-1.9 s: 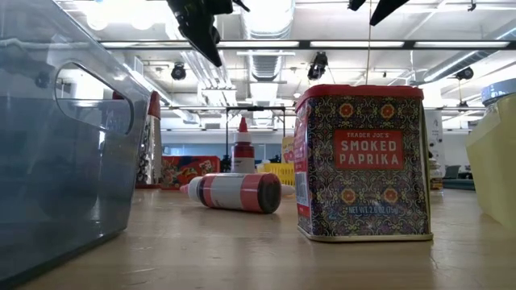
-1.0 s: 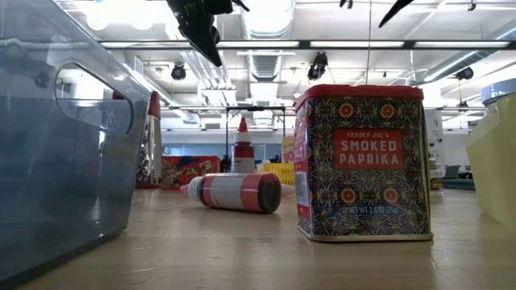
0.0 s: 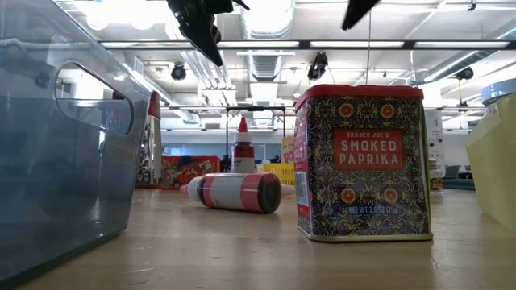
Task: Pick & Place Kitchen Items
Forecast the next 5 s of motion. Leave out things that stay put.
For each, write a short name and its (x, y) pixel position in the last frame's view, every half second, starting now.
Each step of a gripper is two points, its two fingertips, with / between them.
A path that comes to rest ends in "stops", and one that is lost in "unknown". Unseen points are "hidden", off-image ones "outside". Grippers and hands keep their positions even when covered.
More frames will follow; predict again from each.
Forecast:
robot's right gripper: (345, 28)/(346, 32) (334, 39)/(346, 46) (370, 67)/(379, 67) (359, 6)/(352, 35) (359, 45)/(346, 76) (354, 77)/(339, 93) (353, 99)/(338, 110) (355, 92)/(339, 106) (357, 86)/(339, 105) (355, 97)/(337, 113) (357, 114)/(339, 127)

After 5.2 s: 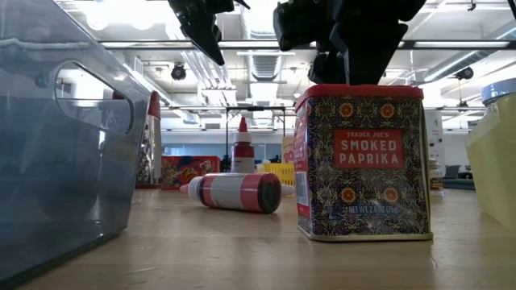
glass spice jar with white lid: hidden hidden hidden hidden hidden (361, 87) (381, 31) hidden hidden hidden hidden
robot's right gripper: (356, 114)/(338, 127) (356, 115)/(338, 128) (354, 117)/(340, 127) (355, 117)/(340, 127) (355, 117)/(340, 127) (366, 48)/(350, 75) outside outside outside outside outside

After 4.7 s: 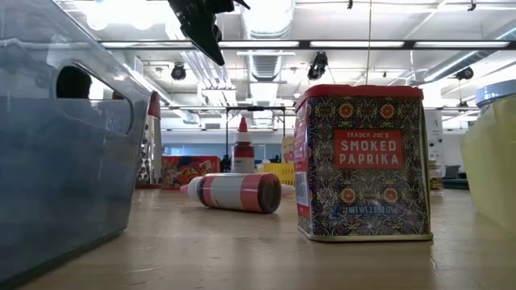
robot's right gripper: outside outside outside outside outside outside outside outside (385, 1)/(385, 11) (373, 40)/(378, 43) (360, 44)/(364, 46)

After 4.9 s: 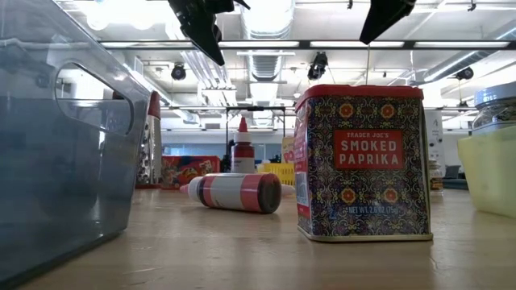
robot's left gripper: (222, 66)/(221, 63) (222, 66)/(221, 63) (222, 66)/(221, 63) (222, 66)/(221, 63) (222, 66)/(221, 63) (222, 66)/(221, 63) (226, 64)/(225, 61) (220, 64)/(222, 61) (214, 35)/(216, 33) (227, 40)/(229, 34) (195, 85)/(198, 78)
robot's right gripper: (361, 42)/(365, 44) (352, 46)/(353, 49) (312, 40)/(311, 45) (364, 35)/(362, 39) (431, 28)/(431, 28) (462, 53)/(462, 53) (467, 70)/(467, 70) stops

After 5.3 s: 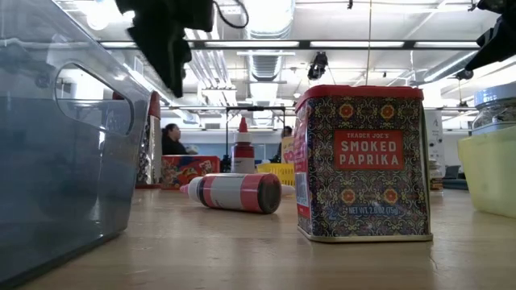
small dark cap: hidden hidden hidden hidden hidden hidden hidden hidden (199, 135) (209, 144) (227, 160)
robot's left gripper: (179, 97)/(171, 88) (200, 113)/(198, 109) (215, 148)/(215, 146) (222, 175)/(225, 176) (221, 189)/(224, 191) (218, 193)/(220, 194) (220, 193)/(222, 194) (227, 180)/(228, 180) (212, 128)/(213, 125) (226, 142)/(229, 140) (235, 156)/(237, 154)

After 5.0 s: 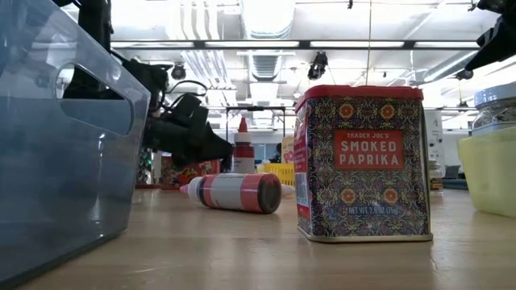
robot's left gripper: (235, 156)/(237, 154) (233, 168)/(234, 166) (233, 179)/(234, 177) (232, 176)/(233, 175) (232, 176)/(235, 171) (229, 156)/(236, 144) (195, 149)/(196, 149) (198, 152)/(191, 155) (207, 163)/(198, 169) (200, 183)/(191, 190) (202, 185)/(193, 192)

